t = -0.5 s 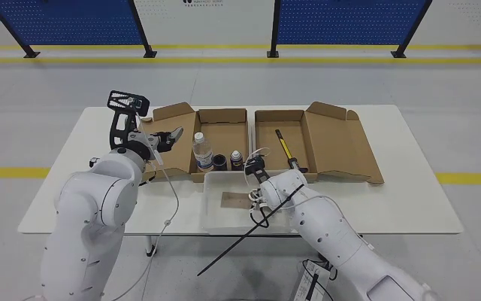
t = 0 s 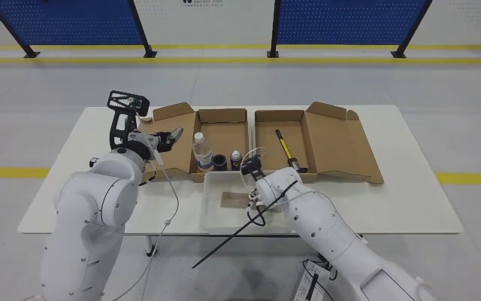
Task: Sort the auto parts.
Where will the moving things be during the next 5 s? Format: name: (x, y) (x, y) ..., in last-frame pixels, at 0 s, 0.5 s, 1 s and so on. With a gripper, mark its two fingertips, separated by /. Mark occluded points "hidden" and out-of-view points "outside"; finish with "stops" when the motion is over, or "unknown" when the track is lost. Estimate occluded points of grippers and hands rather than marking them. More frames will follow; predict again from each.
white tape roll: hidden hidden hidden hidden hidden (248, 192) (249, 190) (251, 188) (252, 187) (263, 174) (284, 155)
robot's right gripper: (253, 199)/(270, 190) (249, 206)/(269, 194) (250, 208)/(266, 198) (252, 206)/(263, 200) (256, 202)/(256, 202) (250, 194)/(251, 194) (245, 189)/(246, 188) (246, 191)/(246, 190) (246, 192)/(246, 191) (259, 173)/(260, 173) (288, 153)/(289, 153)

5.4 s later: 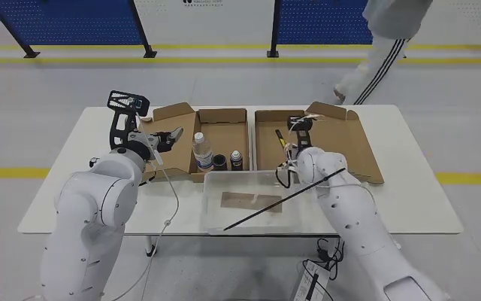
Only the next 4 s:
white tape roll: (291, 154) hidden hidden (281, 168) stops
translucent plastic bin: (251, 202) (251, 202) (247, 206) (245, 209) stops
robot's left gripper: (134, 121)/(187, 134) (134, 121)/(187, 134) (134, 121)/(187, 134) (134, 121)/(187, 134) (134, 121)/(187, 134) (132, 123)/(185, 138) (134, 131)/(187, 148) stops
robot's right gripper: (294, 150)/(295, 150) (287, 162)/(288, 162) (281, 169)/(286, 168) (273, 167)/(292, 164) (257, 146)/(292, 147) (290, 134)/(304, 145) (315, 149)/(326, 161) stops

